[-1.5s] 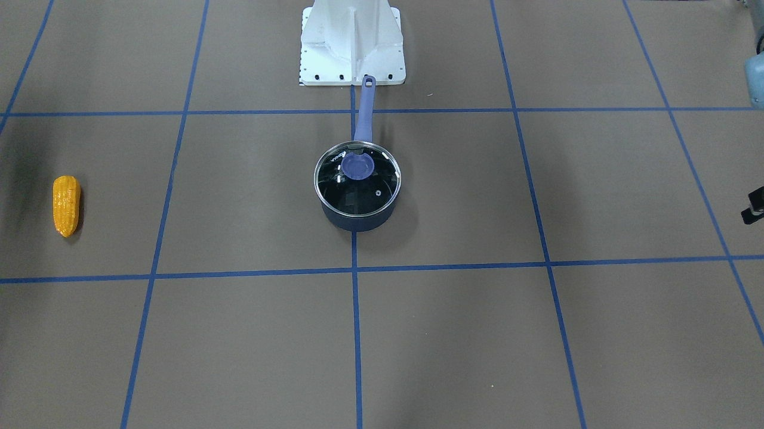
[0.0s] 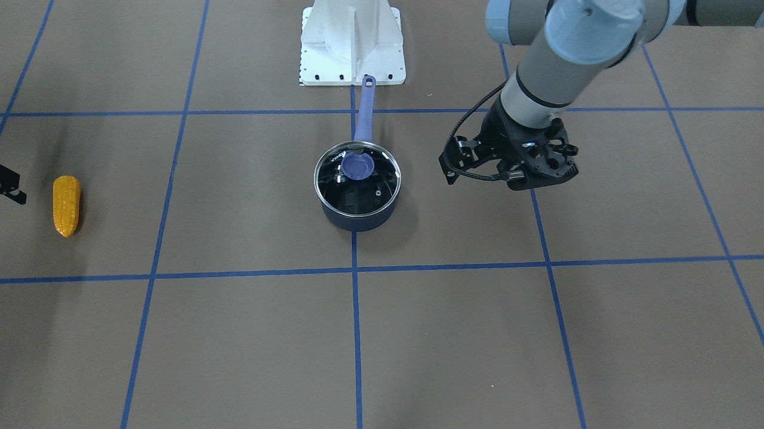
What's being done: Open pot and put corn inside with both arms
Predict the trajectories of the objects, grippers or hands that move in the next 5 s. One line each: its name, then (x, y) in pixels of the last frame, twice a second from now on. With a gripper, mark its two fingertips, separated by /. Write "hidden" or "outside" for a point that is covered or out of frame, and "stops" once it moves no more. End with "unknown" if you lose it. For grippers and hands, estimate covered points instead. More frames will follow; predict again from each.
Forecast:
robot's left gripper: (498, 174)/(450, 181) (433, 141)/(383, 150) (407, 131)/(359, 139) (388, 148)/(341, 152) (387, 155)/(340, 157) (382, 157)/(337, 157) (378, 165)/(333, 165) stops
robot's right gripper: (23, 201)/outside (45, 197)/outside (64, 197)/(17, 206) (72, 196)/(25, 205) (75, 195)/(29, 205) (77, 194)/(32, 204) (80, 194)/(35, 204) (83, 194)/(38, 204) (89, 199)/(47, 209) (82, 202)/(61, 208) (79, 201)/(58, 207)

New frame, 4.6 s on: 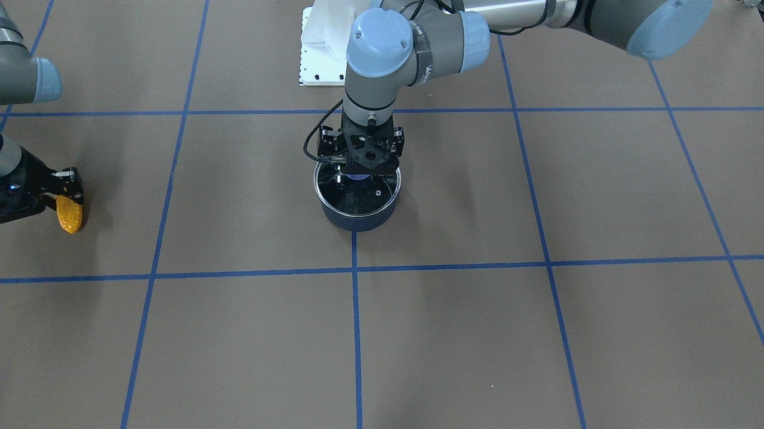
yellow corn cob: (68, 205) (67, 205) (66, 206) (65, 206) (65, 208) (69, 211) (99, 211) (138, 209) (177, 207) (231, 201) (292, 192)
glass lid with blue knob: (357, 178) (357, 178) (357, 178) (357, 178) (357, 178) (358, 179) (371, 183) (390, 189) (408, 196) (436, 205) (468, 215)
robot's left gripper: (378, 166)/(334, 165) (377, 165)/(334, 165) (377, 165)/(333, 164) (377, 165)/(333, 164) (374, 166)/(337, 166) (376, 168)/(339, 168) (374, 169)/(343, 169) (375, 168)/(343, 167) (409, 180)/(374, 179) (475, 198)/(438, 195) (514, 207)/(476, 204)
robot's right gripper: (81, 202)/(60, 207) (79, 202)/(58, 207) (81, 202)/(60, 208) (78, 201)/(57, 207) (78, 204)/(57, 210) (82, 206)/(61, 213) (91, 206)/(69, 213) (118, 207)/(94, 215) (178, 203)/(155, 212) (256, 184)/(234, 194) (325, 176)/(304, 187)

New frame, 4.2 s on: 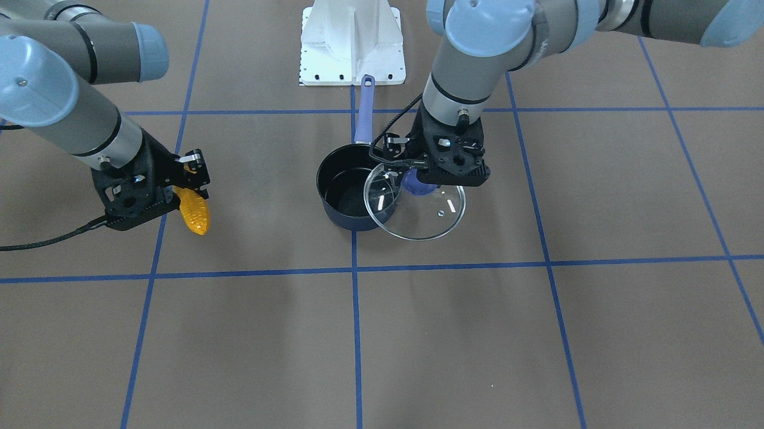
yellow corn cob: (191, 206) (252, 198) (313, 189) (361, 183) (363, 186) (365, 188) stops
glass lid with blue knob: (414, 198) (447, 208) (479, 218) (505, 227) (506, 227) (508, 228) (509, 229) (511, 229) (514, 229) (539, 227) (576, 224)
robot's left gripper: (434, 186)/(398, 184) (491, 202)/(453, 199) (521, 210)/(483, 207) (528, 214)/(490, 211) (529, 215)/(491, 212) (532, 215)/(493, 213) (531, 215)/(493, 213) (527, 213)/(489, 210) (531, 214)/(493, 211) (570, 221)/(531, 216) (609, 224)/(573, 217)
robot's right gripper: (205, 197)/(182, 206) (279, 180)/(258, 190) (344, 176)/(324, 187) (365, 171)/(347, 182) (368, 167)/(350, 178) (375, 161)/(342, 181) (374, 161)/(335, 185) (350, 175)/(309, 199) (307, 196)/(263, 220) (254, 208)/(208, 234) (229, 213)/(182, 239)

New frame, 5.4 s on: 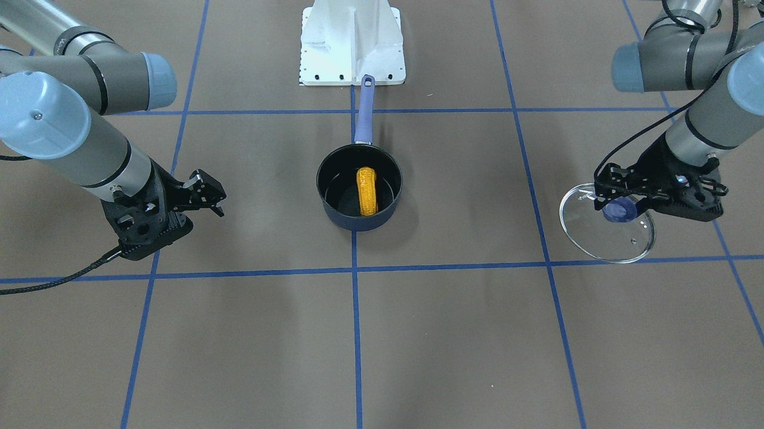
glass lid with blue knob: (608, 222) (616, 212) (623, 207) (623, 213) (618, 212) (611, 215) stops
robot's left gripper: (630, 214)/(597, 208) (641, 200)/(611, 195) (644, 201)/(615, 195) (644, 208)/(616, 203) (639, 207)/(611, 201) (636, 206)/(608, 200) (634, 206)/(604, 199) (636, 205)/(599, 195) (706, 214)/(664, 202) outside outside
robot's right gripper: (219, 215)/(172, 241) (212, 214)/(164, 240) (205, 210)/(158, 236) (203, 210)/(157, 235) (203, 210)/(157, 235) (203, 211)/(157, 236) (205, 211)/(159, 237) (187, 220)/(137, 245) (122, 256)/(59, 276) outside outside

